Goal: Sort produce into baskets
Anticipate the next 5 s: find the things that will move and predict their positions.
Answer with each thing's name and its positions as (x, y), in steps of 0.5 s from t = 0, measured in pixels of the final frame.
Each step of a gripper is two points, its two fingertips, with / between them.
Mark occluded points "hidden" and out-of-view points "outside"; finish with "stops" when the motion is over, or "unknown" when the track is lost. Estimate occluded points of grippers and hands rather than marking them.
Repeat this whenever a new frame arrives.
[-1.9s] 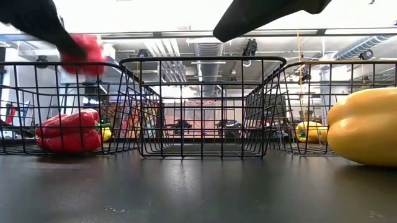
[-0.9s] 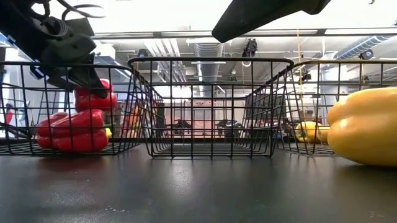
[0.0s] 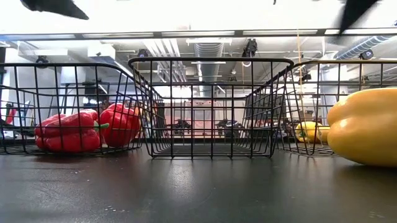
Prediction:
yellow bell pepper: (374, 127) (374, 127) (343, 128) (317, 128) (313, 127) (329, 126) (327, 102) (320, 26) (320, 41) (322, 81) (323, 121)
black wire basket: (211, 107) (211, 107) (211, 107) (211, 107) (207, 107) (202, 108) stops
right gripper: (339, 36)/(396, 22) (354, 67)/(395, 77) (333, 95)/(382, 98) (303, 104)/(365, 113) (273, 105)/(362, 118) (279, 126)/(386, 123) (285, 107)/(391, 107) (296, 26)/(354, 23) (300, 32)/(343, 29) (302, 62)/(342, 62) (303, 92)/(341, 95)

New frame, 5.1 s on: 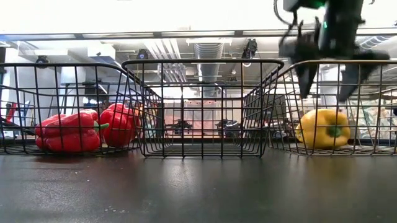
yellow bell pepper: (309, 132) (309, 132) (309, 132) (309, 132) (308, 132) (306, 132) (305, 132) (302, 132) (294, 126) (280, 113) (290, 45)
left gripper: outside outside (37, 22)/(1, 23) (41, 46)/(2, 50) (34, 59)/(0, 62) (35, 61)/(0, 65) (38, 62)/(0, 65) (38, 58)/(0, 62) (37, 55)/(0, 58) (34, 50)/(0, 54) (25, 35)/(0, 38)
right gripper: (303, 98)/(341, 102) (281, 61)/(312, 63) (284, 96)/(315, 94) (290, 126)/(321, 125) (294, 133)/(325, 132) (292, 134)/(322, 133) (290, 134)/(320, 133) (288, 135)/(315, 133) (282, 129)/(306, 127) (269, 115)/(292, 113) (274, 57)/(306, 47)

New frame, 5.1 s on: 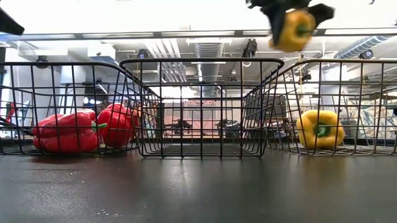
yellow bell pepper: (320, 129) (320, 129) (311, 129) (303, 128) (305, 128) stops
yellow bell pepper: (292, 31) (345, 63) (340, 81) (335, 100) (338, 119) (340, 129) stops
left gripper: (24, 32)/(0, 35) outside outside outside outside outside outside outside outside (17, 6)/(0, 7) (15, 4)/(0, 5)
right gripper: (275, 45)/(308, 34) (329, 82)/(363, 66) (325, 99)/(356, 84) (320, 116)/(349, 102) (315, 97)/(346, 88) (308, 88)/(340, 82) (300, 95)/(332, 89) (300, 107)/(331, 102) (301, 118)/(330, 115) (292, 126)/(320, 125) (249, 124)/(276, 119)

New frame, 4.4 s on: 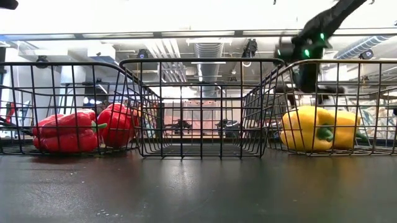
orange-yellow lemon: hidden hidden hidden (196, 122) (196, 133) stops
orange-yellow lemon: hidden hidden hidden hidden hidden hidden hidden hidden hidden (11, 74) (36, 96)
left gripper: (17, 6)/(0, 7) (15, 4)/(0, 6) (14, 2)/(0, 4) (12, 2)/(0, 3) (11, 4)/(0, 5) outside outside outside outside (55, 88)/(0, 90) (75, 97)/(6, 103)
right gripper: (301, 127)/(329, 126) (257, 124)/(284, 120) (214, 122)/(240, 114) (188, 124)/(213, 115) (187, 107)/(210, 104) (177, 7)/(201, 18) outside outside outside outside outside

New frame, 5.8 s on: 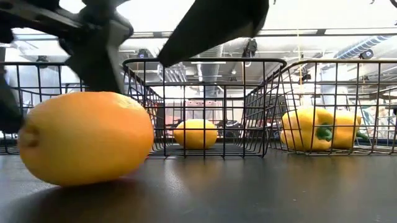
orange-yellow lemon: (196, 134) (196, 134) (196, 134) (196, 134) (196, 134) (209, 134) (223, 133) (228, 133) stops
orange-yellow lemon: (86, 138) (101, 137) (114, 137) (100, 108) (166, 6) (179, 57) (193, 108) (198, 131) stops
left gripper: (117, 115)/(17, 130) (98, 116)/(8, 127) (81, 118)/(0, 124) (67, 82)/(5, 93) outside outside outside (92, 33)/(59, 0) (95, 56)/(75, 31) (100, 92)/(102, 82) (103, 119)/(119, 117)
right gripper: (160, 62)/(171, 64) (108, 96)/(167, 91) (76, 177)/(171, 136) (70, 138)/(158, 116) (155, 14)/(185, 17) (169, 66)/(197, 63) (183, 118)/(210, 108) (193, 111)/(216, 104) (193, 73)/(216, 72) (190, 42)/(213, 45) (194, 35)/(215, 36)

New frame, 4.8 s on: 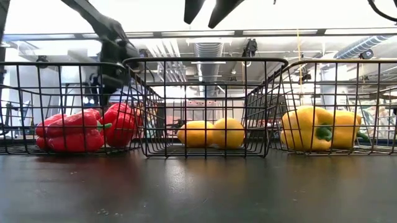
bright yellow lemon: hidden hidden hidden hidden (136, 48) (154, 72) (173, 96) (187, 119) (185, 131) stops
left gripper: (103, 115)/(118, 113) (104, 125)/(121, 123) (112, 130)/(126, 127) (127, 91)/(123, 90) (143, 52)/(121, 53) (163, 78)/(140, 72) (183, 103)/(160, 92) (197, 114)/(175, 101) (163, 60)/(130, 51) (117, 25)/(60, 17) (106, 28)/(48, 31)
right gripper: (188, 24)/(211, 28) (203, 51)/(221, 47) (208, 58)/(225, 53) (219, 46)/(236, 44) (231, 35)/(248, 35) outside outside outside outside (196, 32)/(207, 28) (230, 24)/(262, 33)

